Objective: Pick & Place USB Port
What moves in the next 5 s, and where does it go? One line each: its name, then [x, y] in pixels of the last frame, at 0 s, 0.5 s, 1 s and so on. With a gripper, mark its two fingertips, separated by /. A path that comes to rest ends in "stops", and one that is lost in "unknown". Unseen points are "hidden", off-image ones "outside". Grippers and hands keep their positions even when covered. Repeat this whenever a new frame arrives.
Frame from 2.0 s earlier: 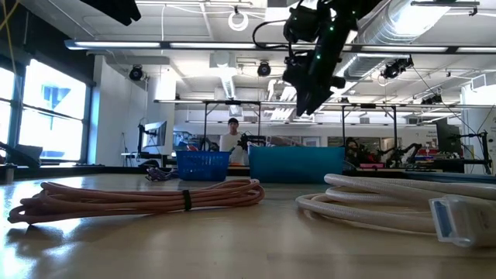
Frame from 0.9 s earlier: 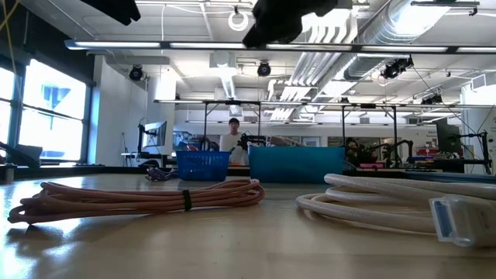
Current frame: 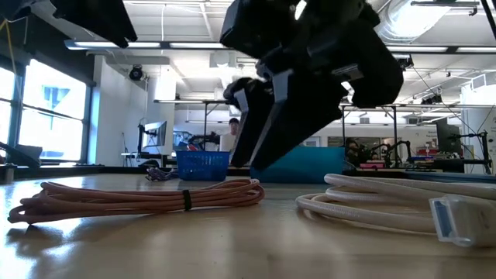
orange bundled cable: [136, 201] [140, 193] [145, 186] [152, 181] [159, 114] [163, 112] [164, 113] [164, 113] [168, 113] [175, 115] [172, 120]
robot's left gripper: [137, 39]/[129, 44] [139, 37]/[132, 42] [138, 37]/[131, 42] [140, 36]/[133, 41] [138, 41]/[129, 43] [148, 51]/[138, 56] [164, 58]/[135, 68] [176, 75]/[146, 86] [192, 114]/[173, 128] [181, 122]/[178, 124] [172, 125]/[170, 126]
robot's right gripper: [251, 166]/[234, 164] [247, 185]/[231, 183] [240, 210]/[232, 207] [232, 188]/[231, 186] [228, 125]/[228, 124] [232, 128]/[231, 127] [233, 128]/[232, 127] [232, 127]/[231, 126] [232, 127]/[231, 126] [233, 127]/[232, 126] [255, 140]/[254, 133]

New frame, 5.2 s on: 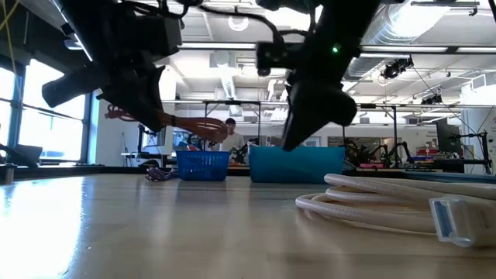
orange bundled cable: [168, 122] [173, 104] [197, 69] [199, 100] [195, 131] [197, 152] [204, 158] stops
robot's left gripper: [163, 126]/[161, 127] [159, 115]/[158, 116] [187, 65]/[187, 67] [191, 89]/[190, 89] [191, 113]/[189, 114] [198, 138]/[196, 138] [206, 138]/[202, 139] [201, 131]/[194, 132] [192, 90]/[184, 93] [139, 45]/[127, 44] outside
robot's right gripper: [285, 148]/[284, 139] [339, 124]/[342, 112] [354, 105]/[359, 92] [356, 103]/[360, 91] [349, 100]/[354, 87] [344, 105]/[349, 93] [348, 109]/[353, 96] [349, 110]/[354, 98] [355, 115]/[360, 103] [361, 132]/[362, 121] outside

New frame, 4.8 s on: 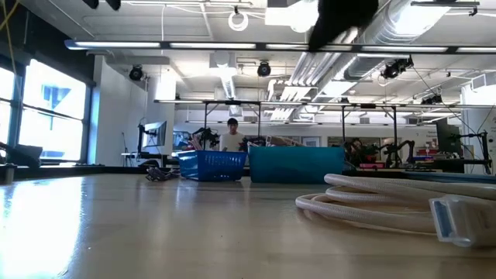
white coiled braided cable: [415, 208] [415, 208] [415, 208] [415, 208] [413, 207] [404, 203] [395, 200] [372, 138] [329, 71] [286, 55] [286, 93]
robot's left gripper: [118, 10]/[101, 9] outside outside outside outside outside outside outside outside/[101, 4] [111, 8]/[98, 15] [96, 20]/[82, 27]
robot's right gripper: [318, 56]/[316, 64] outside outside outside outside/[483, 163] outside/[486, 205] outside/[474, 243] [446, 202]/[433, 198] [321, 66]/[319, 65] [278, 62]/[279, 63] [276, 90]/[277, 91]

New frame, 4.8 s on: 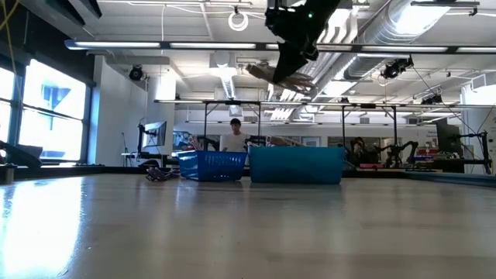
white coiled braided cable: [281, 78] [292, 115] [297, 137] [298, 143] stops
robot's left gripper: [100, 16]/[86, 23] [95, 21]/[82, 28] [100, 18]/[87, 25] [97, 20]/[84, 27] [120, 12]/[110, 20] [157, 44]/[151, 49] [187, 70]/[183, 72] [188, 110]/[188, 109] [186, 132]/[187, 131] [188, 124]/[188, 123] [159, 129]/[161, 124]
robot's right gripper: [275, 81]/[276, 82] [286, 120]/[287, 120] [289, 135]/[291, 135] [283, 130]/[291, 131] [255, 46]/[263, 57] outside outside outside [303, 39]/[306, 39] [306, 51]/[310, 49] [306, 51]/[310, 50]

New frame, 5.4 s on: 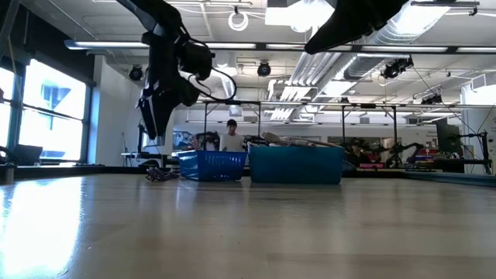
orange bundled cable: [203, 158] [203, 158] [203, 158] [203, 158] [203, 158] [203, 158] [203, 158] [208, 158] [213, 157] stops
purple bundled cable: [163, 174] [163, 174] [163, 174] [163, 174] [163, 174] [162, 175] [162, 175] [163, 174] [164, 168] [179, 137] [202, 104]
robot's left gripper: [153, 138]/[159, 135] [147, 157]/[155, 155] [156, 162]/[166, 161] [156, 162]/[166, 161] [159, 162]/[168, 161] [160, 173]/[169, 172] [153, 176]/[162, 177] [157, 177]/[159, 177] [156, 176]/[156, 177] [165, 135]/[165, 135] [192, 98]/[192, 98]
robot's right gripper: [306, 50]/[309, 51] [307, 50]/[309, 53] [307, 50]/[309, 53] [308, 50]/[309, 53] [308, 50]/[309, 54] [308, 50]/[309, 54] [308, 50]/[309, 54] [310, 53]/[310, 56] [310, 53]/[310, 56] [310, 54]/[311, 57] [314, 57]/[314, 60]

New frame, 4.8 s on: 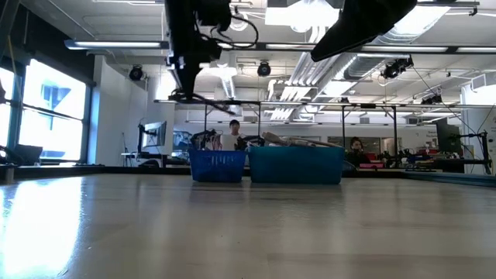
purple bundled cable: [200, 102] [205, 106] [214, 119] [222, 132] [225, 141] [220, 151] [222, 150] [222, 150] [222, 150] [222, 151] [222, 155]
robot's left gripper: [188, 100]/[188, 100] [193, 104]/[193, 104] [203, 121]/[203, 121] [211, 131]/[212, 131] [210, 143]/[210, 142] [207, 153]/[208, 153] [210, 150]/[215, 150] [228, 128]/[232, 127] [217, 136]/[221, 137] [211, 151]/[215, 153] [204, 159]/[208, 162]
robot's right gripper: [312, 56]/[313, 59] [317, 55]/[316, 58] [319, 53]/[317, 56] [319, 53]/[317, 56] [318, 53]/[317, 56] [319, 53]/[318, 57] [320, 55]/[319, 58] [323, 59]/[322, 62] [327, 64]/[326, 66] stops

